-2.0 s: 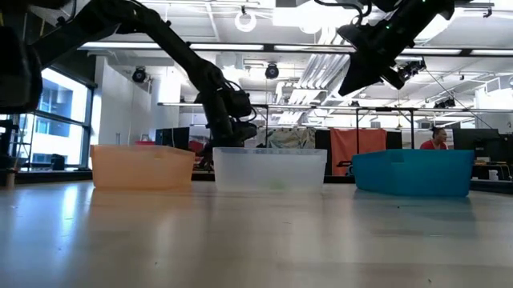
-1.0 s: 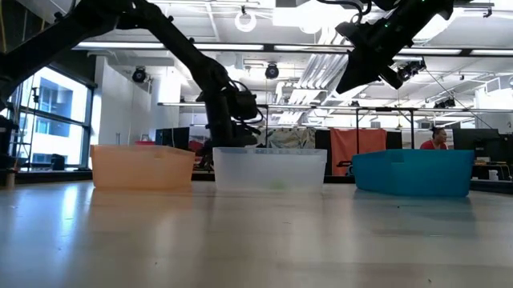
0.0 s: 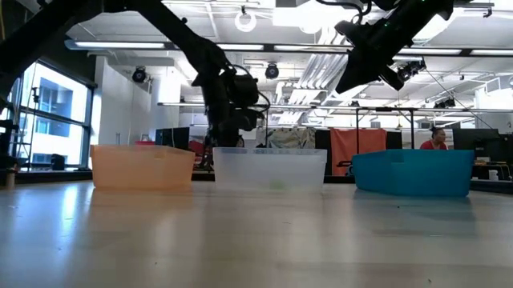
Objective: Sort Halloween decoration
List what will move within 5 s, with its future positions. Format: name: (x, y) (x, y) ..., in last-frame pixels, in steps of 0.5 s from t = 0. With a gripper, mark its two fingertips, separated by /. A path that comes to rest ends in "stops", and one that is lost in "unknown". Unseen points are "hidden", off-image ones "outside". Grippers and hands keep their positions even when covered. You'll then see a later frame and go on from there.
small green toy spider: hidden hidden hidden hidden hidden (244, 114) (257, 93) (273, 67) (267, 94) (270, 162) (266, 184)
robot's left gripper: (229, 170)/(230, 169) (237, 171)/(239, 170) (240, 171)/(236, 172) (236, 181)/(232, 182) (234, 181)/(234, 181) (242, 121)/(242, 121) (273, 49)/(273, 49) (276, 60)/(276, 60) (269, 93)/(269, 93) (272, 155)/(272, 155) (260, 140)/(264, 139)
robot's right gripper: (337, 92)/(337, 92) (335, 95)/(335, 95) (333, 104)/(333, 104) (333, 104)/(333, 104) (331, 101)/(331, 101) (326, 72)/(326, 72) (309, 35)/(309, 35) (308, 29)/(308, 29) (305, 39)/(305, 39) (305, 46)/(305, 46) (305, 47)/(305, 47)

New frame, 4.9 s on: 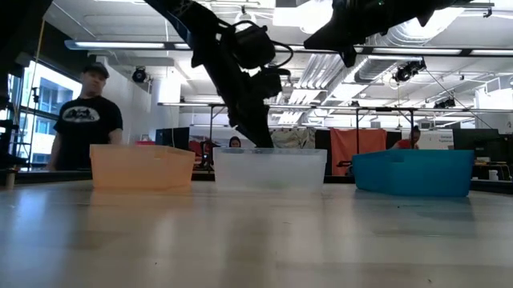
robot's left gripper: (265, 148)/(268, 147) (256, 69)/(259, 60) (220, 44)/(222, 39) (214, 52)/(219, 38) (213, 53)/(219, 37) (210, 41)/(216, 28) (213, 30)/(218, 13) (216, 23)/(219, 3) stops
robot's right gripper: (305, 47)/(305, 47) (317, 53)/(317, 53) (319, 53)/(319, 53) (317, 49)/(317, 49) (315, 50)/(315, 50) (315, 50)/(315, 50) (331, 16)/(331, 16) outside outside outside outside

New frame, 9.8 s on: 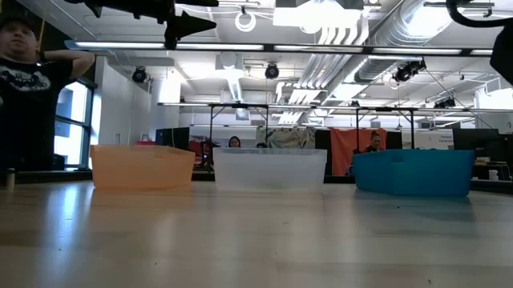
purple toy spider: hidden hidden hidden hidden hidden (337, 206) (337, 206) (337, 206) (331, 206) (337, 159) (399, 122)
robot's right gripper: outside outside outside outside outside (352, 71)/(352, 71) (352, 85)/(343, 96) (363, 184)/(326, 186) (337, 215)/(319, 208) (327, 166)/(327, 166) (400, 123)/(400, 123)

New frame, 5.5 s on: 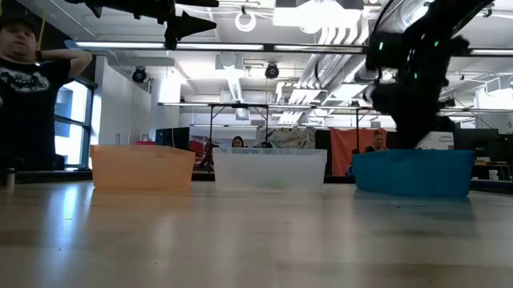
robot's left gripper: (216, 25)/(219, 7) (216, 25)/(219, 7) (216, 25)/(219, 7) (217, 25)/(219, 6) (218, 19)/outside (214, 36)/(217, 16) (184, 46)/(186, 16) outside outside outside outside
robot's right gripper: (404, 157)/(404, 157) (392, 180)/(395, 180) (372, 151)/(388, 154) (379, 65)/(385, 83) (353, 18)/(350, 47) (326, 11)/(327, 38) (370, 27)/(367, 57) (412, 20)/(393, 52) (392, 34)/(382, 60) (378, 43)/(372, 65) (377, 45)/(372, 67)

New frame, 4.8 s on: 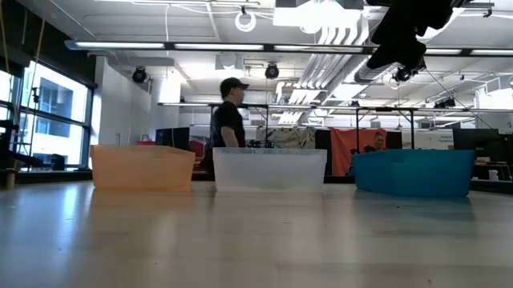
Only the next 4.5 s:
robot's right gripper: (376, 44)/(372, 66) (376, 46)/(371, 67) (373, 48)/(369, 68) (371, 50)/(367, 69) (371, 50)/(367, 69) (368, 53)/(365, 71) (369, 54)/(366, 71) (369, 54)/(367, 72) (369, 57)/(368, 74) (373, 72)/(372, 87)

